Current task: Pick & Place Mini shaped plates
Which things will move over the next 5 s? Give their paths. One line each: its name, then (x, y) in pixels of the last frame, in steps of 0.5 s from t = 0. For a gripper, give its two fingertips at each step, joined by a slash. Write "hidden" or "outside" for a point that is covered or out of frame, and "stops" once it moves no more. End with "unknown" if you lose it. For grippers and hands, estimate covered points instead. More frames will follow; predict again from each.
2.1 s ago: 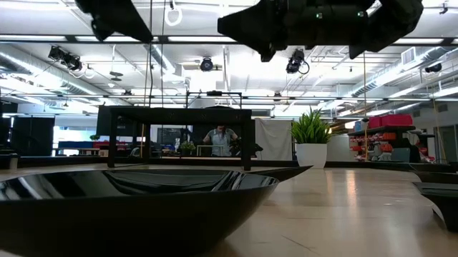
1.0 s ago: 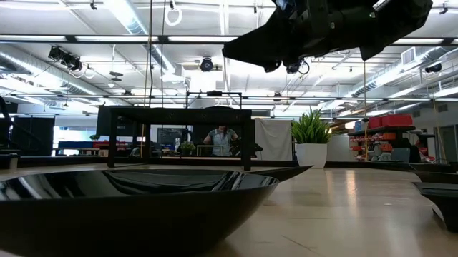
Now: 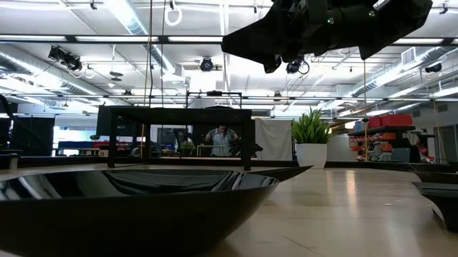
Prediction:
black teardrop mini dish: hidden hidden hidden (14, 87) (102, 67) (190, 47) (234, 38) (243, 36) (253, 44) (258, 45) (251, 29)
robot's left gripper: outside outside outside outside (181, 34)/(181, 34) (201, 19)/(201, 19) (214, 16)/(213, 16) (225, 14)/(224, 14) (225, 15)/(224, 14) (247, 12)/(240, 1) (168, 19)/(162, 13)
robot's right gripper: (224, 43)/(222, 48) (224, 42)/(222, 48) (224, 42)/(222, 48) (240, 51)/(238, 56) outside/(290, 1) outside/(271, 1) outside (294, 27)/(268, 26) (283, 29)/(280, 29) (293, 56)/(293, 56) (283, 43)/(283, 43)

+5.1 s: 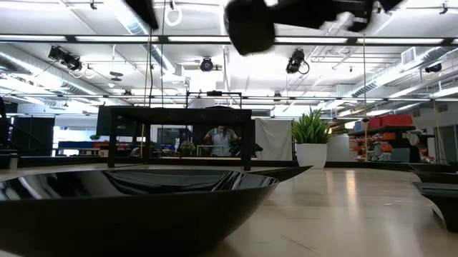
black teardrop mini dish: (250, 26) (239, 56) (228, 87) (220, 108) hidden hidden hidden hidden hidden hidden hidden
robot's left gripper: (158, 31)/(153, 25) (150, 95)/(150, 91) (161, 92)/(162, 87) (162, 92)/(163, 86) (162, 92)/(163, 86) (170, 62)/(168, 53) outside outside outside outside outside
robot's right gripper: (266, 24)/(266, 24) (222, 83)/(222, 83) (229, 104)/(228, 103) (228, 104)/(225, 100) (229, 78)/(227, 76) outside outside outside outside stops

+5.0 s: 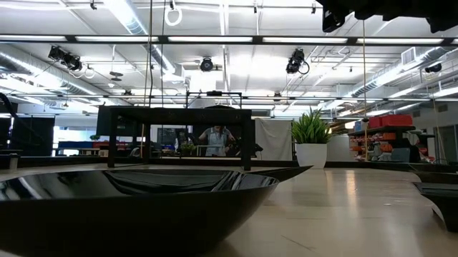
black square mini dish: hidden hidden (129, 14) (189, 55) (188, 76) (188, 92) (188, 102) (186, 106) stops
robot's left gripper: outside outside outside (189, 47)/(189, 47) (190, 75)/(190, 75) (189, 93)/(189, 93) (189, 100)/(189, 100) (186, 101)/(186, 101) (185, 101)/(185, 102) (185, 93)/(185, 97) (188, 98)/(188, 98)
robot's right gripper: outside outside outside (299, 4)/(299, 5) outside outside stops

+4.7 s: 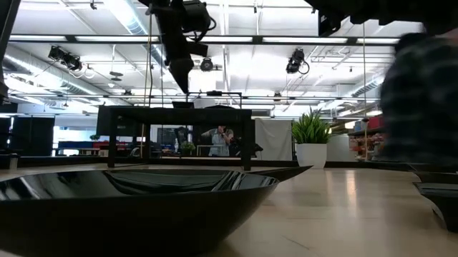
robot's left gripper: (185, 91)/(186, 93) (186, 99)/(186, 99) (184, 103)/(184, 103) (187, 97)/(187, 97) (187, 97)/(185, 101) (186, 107)/(185, 110) (185, 108)/(184, 110) (185, 110)/(184, 113) (183, 112)/(182, 114) (183, 99)/(182, 101) (183, 101)/(182, 104)

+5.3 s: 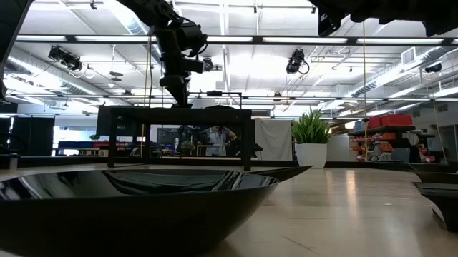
black square mini dish: (182, 109) (182, 109) (182, 101) (184, 82) (185, 103) (187, 104) (189, 103) (192, 102) (192, 101) (190, 102) hidden
robot's left gripper: (185, 104)/(183, 107) (186, 107)/(185, 108) (186, 97)/(186, 97) (188, 76)/(188, 76) (190, 97)/(190, 97) (191, 99)/(191, 99) (194, 97)/(194, 97) (198, 93)/(198, 93) stops

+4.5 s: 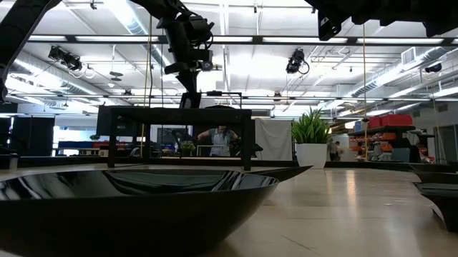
robot's left gripper: (195, 96)/(195, 96) (198, 95)/(196, 96) (201, 103)/(201, 103) (189, 114)/(189, 114) (187, 114)/(187, 115) (190, 114)/(190, 114) (190, 103)/(190, 103) (201, 58)/(201, 57) (206, 80)/(206, 80) outside (44, 58)/outside
robot's right gripper: outside outside outside outside outside outside outside (300, 2)/(299, 3) outside outside outside

